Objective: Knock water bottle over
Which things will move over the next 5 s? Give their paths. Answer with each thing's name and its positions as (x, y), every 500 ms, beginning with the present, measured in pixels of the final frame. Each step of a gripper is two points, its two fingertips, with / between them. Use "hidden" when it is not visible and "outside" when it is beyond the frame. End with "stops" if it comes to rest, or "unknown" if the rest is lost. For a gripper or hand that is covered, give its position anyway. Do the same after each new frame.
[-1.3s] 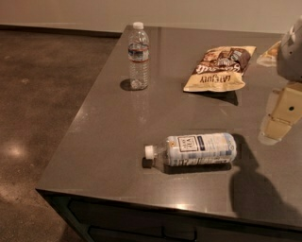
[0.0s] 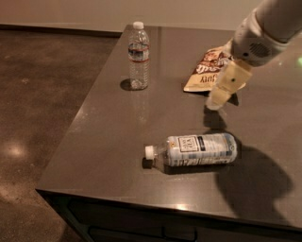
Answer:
clear water bottle with red-edged label: (139, 58) (139, 58) (139, 58) (139, 58) (139, 58) (139, 58) (139, 57) (140, 55) (144, 52) (153, 50) (166, 58)
robot gripper with yellow fingers: (212, 106)/(225, 49) (189, 93)/(210, 45) (169, 83)/(194, 43) (152, 76)/(180, 40) (141, 70)/(168, 36) (134, 65)/(162, 35) (132, 61)/(150, 41) (133, 56)/(142, 47) (137, 53)/(145, 43) (147, 53)/(153, 43) (161, 61)/(165, 51)

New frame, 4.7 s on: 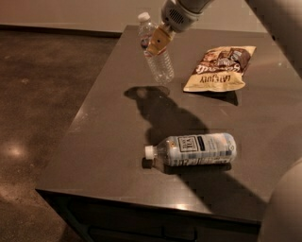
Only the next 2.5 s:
clear water bottle with red-edged label: (156, 50) (170, 62) (176, 73) (180, 82) (179, 88) (174, 108)
robot gripper with yellow fingers: (150, 53)/(155, 43) (165, 66)/(169, 55) (174, 76)/(176, 65) (177, 84)/(179, 72) (175, 90)/(176, 78) (170, 103)/(174, 68)

